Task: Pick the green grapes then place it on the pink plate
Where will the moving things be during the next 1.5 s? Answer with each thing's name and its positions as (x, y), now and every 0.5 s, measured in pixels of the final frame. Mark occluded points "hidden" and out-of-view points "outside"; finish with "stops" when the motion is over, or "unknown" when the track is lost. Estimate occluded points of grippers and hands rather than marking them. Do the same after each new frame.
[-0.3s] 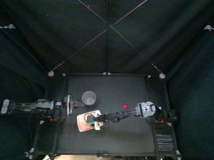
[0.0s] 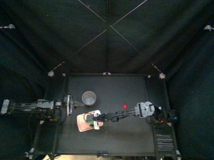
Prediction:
robot's right gripper: (91, 121) (92, 119) (105, 111) (114, 110)

